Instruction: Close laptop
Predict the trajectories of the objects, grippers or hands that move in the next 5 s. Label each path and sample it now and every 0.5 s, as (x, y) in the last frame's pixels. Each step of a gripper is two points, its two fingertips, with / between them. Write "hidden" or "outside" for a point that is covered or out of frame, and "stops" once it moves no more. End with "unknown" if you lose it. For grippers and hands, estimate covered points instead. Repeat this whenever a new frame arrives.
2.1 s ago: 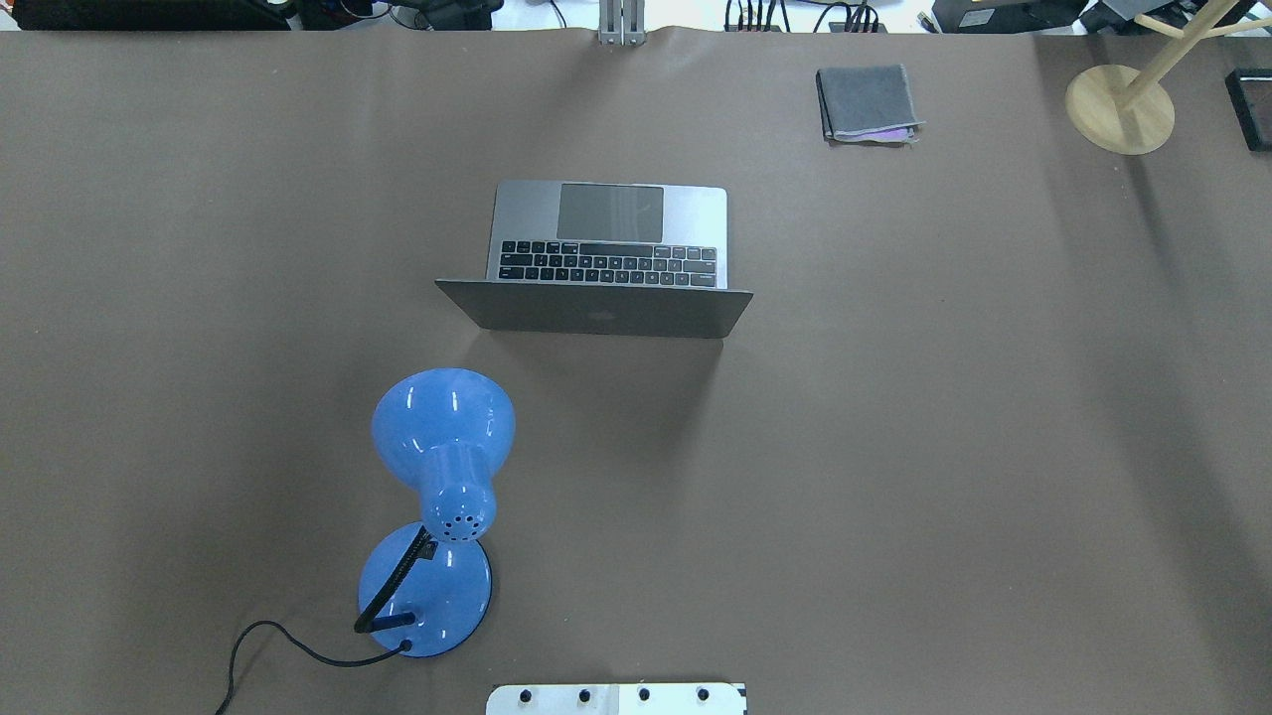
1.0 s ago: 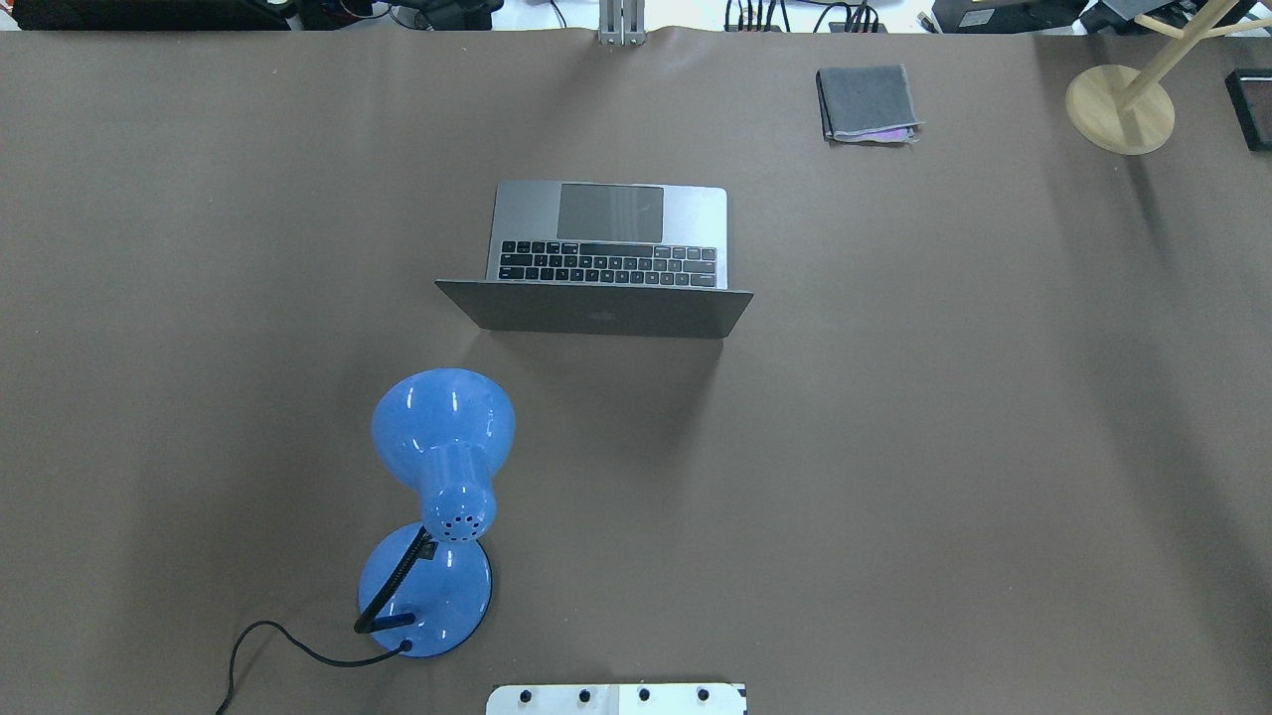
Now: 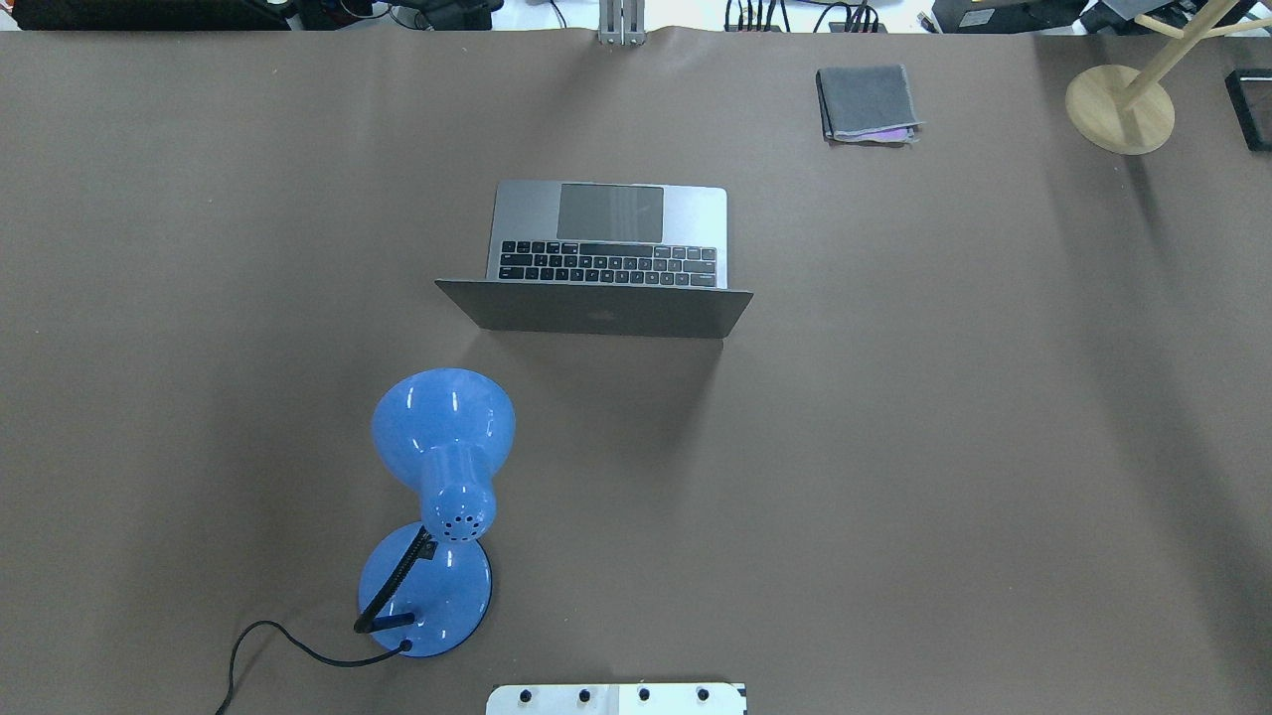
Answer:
robot's left gripper: outside outside (16, 158)/(81, 179) (166, 186)/(227, 192) (236, 208)/(254, 208) (310, 264)/(310, 264) (389, 291)/(389, 291) (426, 319)/(426, 319) (463, 326)/(463, 326) (474, 320)/(474, 320) (485, 309)/(485, 309)
robot's right gripper: outside outside outside (1107, 259)/(1175, 267) (961, 300)/(961, 300) (852, 346)/(852, 346) (783, 368)/(783, 368) (732, 378)/(732, 378) (711, 367)/(711, 367) (688, 318)/(688, 318) (688, 307)/(688, 307)

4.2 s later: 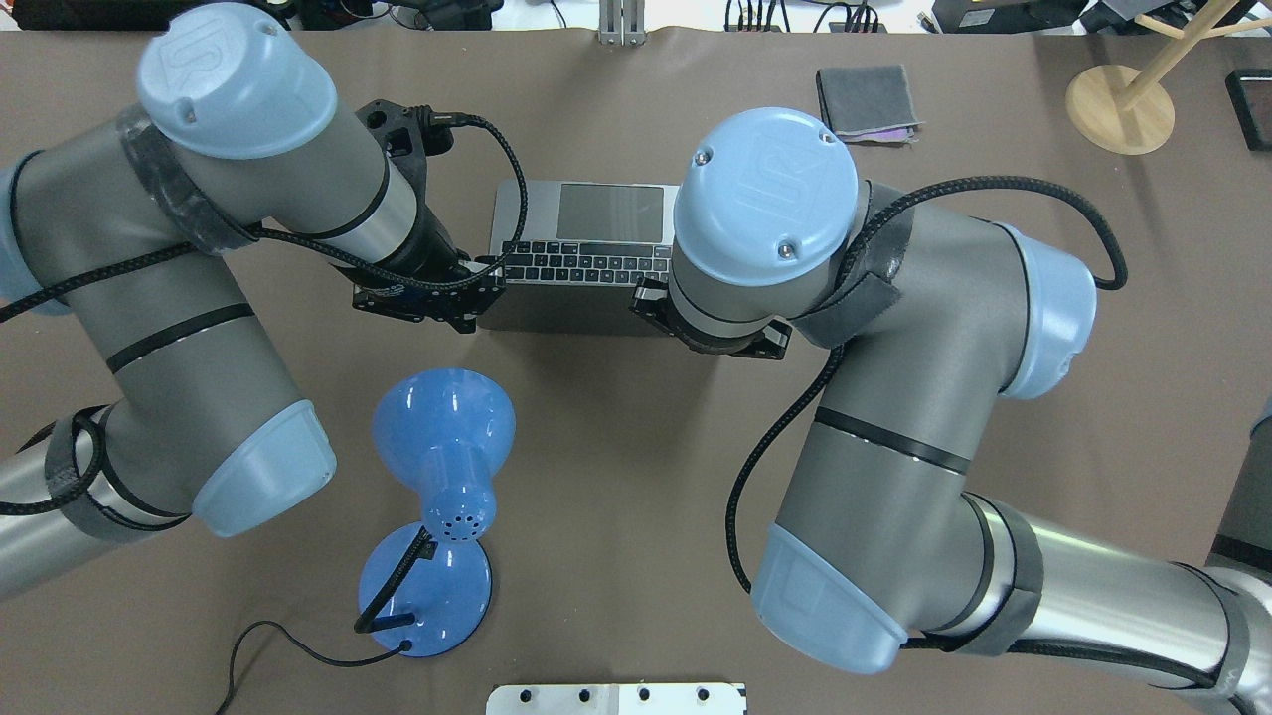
robot's left gripper: (469, 324)/(469, 324) (480, 315)/(480, 315) (492, 305)/(492, 305) (496, 294)/(496, 294) (504, 256)/(504, 256) (503, 223)/(503, 223) (508, 210)/(508, 210) (506, 204)/(506, 204) (505, 199)/(505, 199) (509, 193)/(509, 193) (512, 208)/(512, 208)
robot's right gripper: (700, 344)/(700, 344) (686, 309)/(686, 309) (693, 296)/(693, 296) (699, 268)/(699, 268) (697, 255)/(697, 255) (689, 234)/(689, 234) (688, 219)/(688, 219) (676, 202)/(676, 202) (678, 193)/(678, 193) (679, 195)/(679, 195) (683, 202)/(683, 202)

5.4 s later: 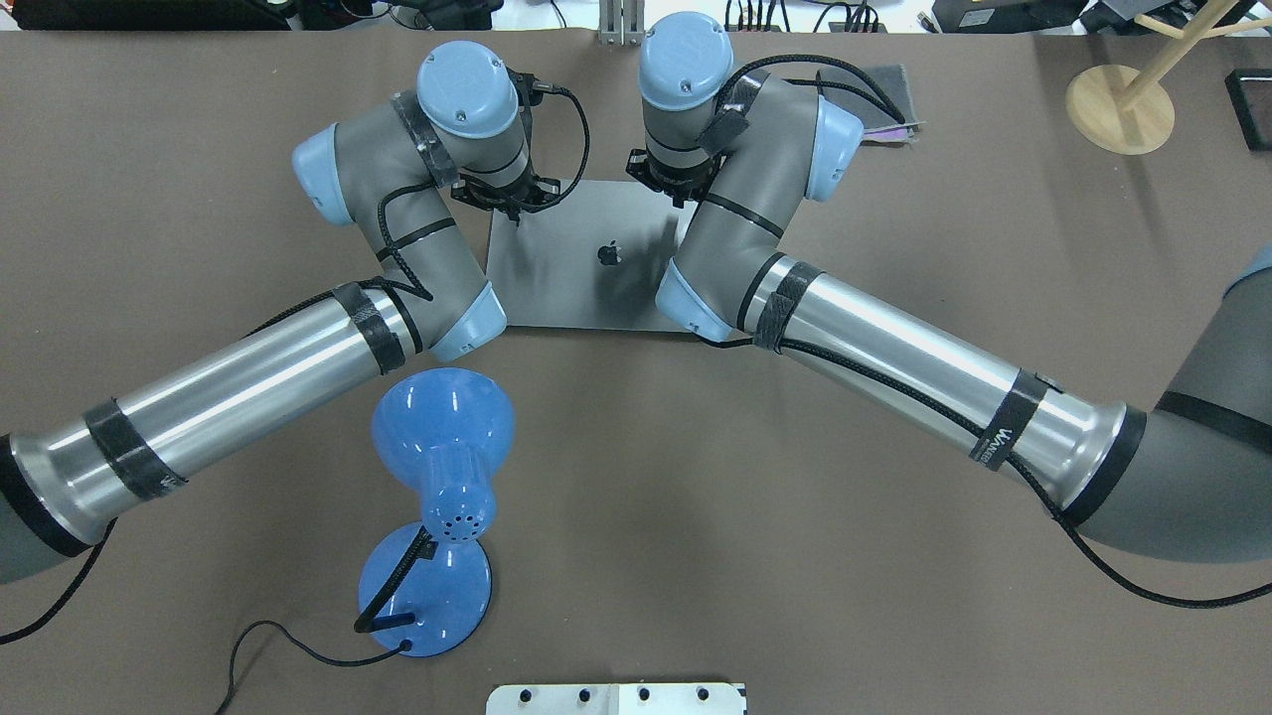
robot's left gripper: (515, 213)/(515, 213) (527, 204)/(527, 204) (510, 194)/(528, 196) (315, 152)/(397, 171) outside/(78, 160) outside outside outside outside stops
robot's right gripper: (680, 201)/(680, 201) (673, 185)/(673, 185) (732, 149)/(743, 152) (925, 145)/(992, 149) (1218, 213)/outside outside outside outside outside stops

